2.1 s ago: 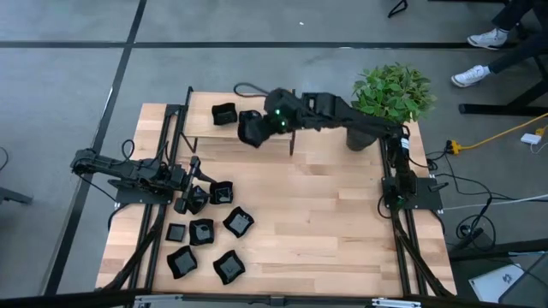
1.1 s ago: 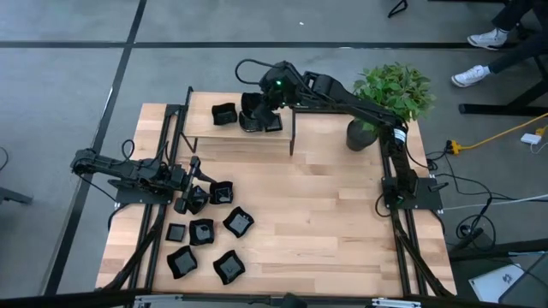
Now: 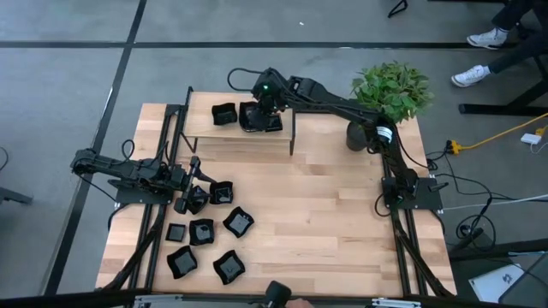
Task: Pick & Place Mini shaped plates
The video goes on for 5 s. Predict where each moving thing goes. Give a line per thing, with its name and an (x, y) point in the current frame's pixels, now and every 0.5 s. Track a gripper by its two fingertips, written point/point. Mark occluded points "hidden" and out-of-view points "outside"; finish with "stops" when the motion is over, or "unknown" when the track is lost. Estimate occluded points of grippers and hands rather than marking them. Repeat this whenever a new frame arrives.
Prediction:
robot's right gripper: (258, 103)/(258, 103) (255, 103)/(256, 102) (253, 105)/(257, 100) (252, 112)/(254, 110) (270, 118)/(270, 118) (294, 140)/(294, 139) (310, 158)/(312, 156) (322, 173)/(323, 168) (319, 180)/(320, 174) (323, 190)/(323, 184) (336, 183)/(335, 177)

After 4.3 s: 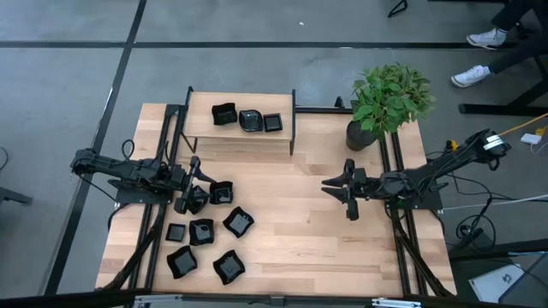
robot's left gripper: (217, 183)/(213, 196) (217, 183)/(213, 196) (217, 183)/(213, 196) (217, 183)/(213, 196) (217, 183)/(213, 196) (217, 183)/(213, 196) (217, 183)/(213, 196) (217, 183)/(213, 196) (217, 182)/(213, 195) (217, 181)/(213, 188) (214, 169)/(210, 176)
robot's right gripper: (322, 188)/(322, 182) (332, 187)/(331, 182) (336, 182)/(335, 176) (340, 175)/(339, 170) (349, 168)/(348, 162) (344, 172)/(344, 167) stops

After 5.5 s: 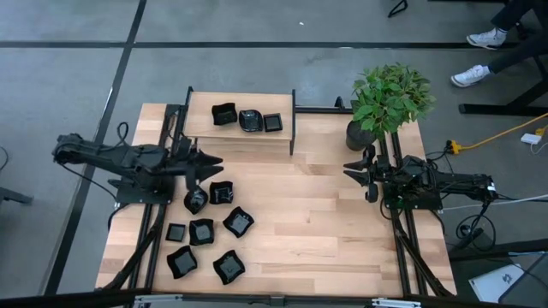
robot's left gripper: (224, 160)/(225, 168) (237, 168)/(243, 172) (236, 172)/(243, 173) (230, 168)/(240, 171) (226, 184)/(238, 186) (225, 194)/(238, 192) (226, 194)/(238, 192) (226, 193)/(238, 193) (230, 191)/(239, 190) (233, 192)/(235, 192) (235, 191)/(235, 191)

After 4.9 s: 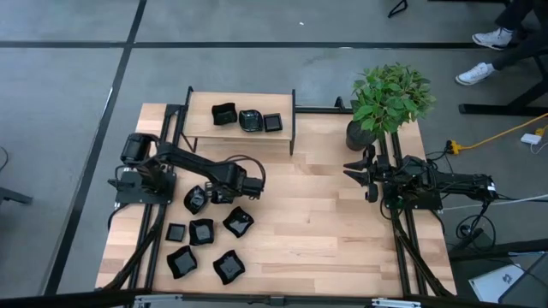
black deep square dish: (222, 192) (225, 182) (221, 168) (215, 149) (214, 131) (218, 118) (223, 111) stops
robot's left gripper: (234, 192)/(234, 192) (234, 180)/(234, 180) (230, 165)/(230, 165) (221, 144)/(221, 144) (218, 124)/(218, 124) (225, 110)/(225, 110) (233, 102)/(233, 102) (232, 102)/(232, 102) (229, 107)/(229, 107) stops

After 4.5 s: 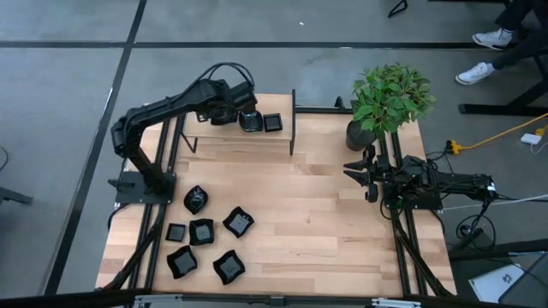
robot's left gripper: (229, 109)/(229, 109) (229, 107)/(230, 106) (227, 107)/(232, 106) (226, 112)/(231, 111) (227, 134)/(230, 134) (230, 159)/(230, 159) (234, 181)/(234, 181) (238, 206)/(239, 206) (237, 218)/(238, 219) (230, 216)/(236, 221) (226, 216)/(234, 222)

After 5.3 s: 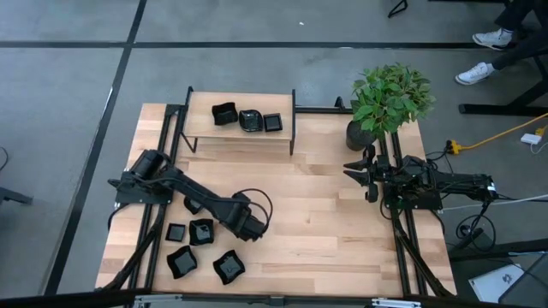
black wavy square dish: hidden (239, 222) (242, 222) (245, 222) (259, 217) (277, 212) (293, 202) (302, 189) (316, 168) (318, 150) (304, 134)
robot's left gripper: (226, 214)/(234, 221) (229, 216)/(236, 223) (233, 218)/(236, 220) (240, 219)/(240, 219) (251, 212)/(251, 212) (268, 211)/(268, 211) (284, 201)/(285, 201) (292, 189)/(292, 189) (305, 168)/(305, 168) (307, 150)/(307, 150) (293, 130)/(293, 130)

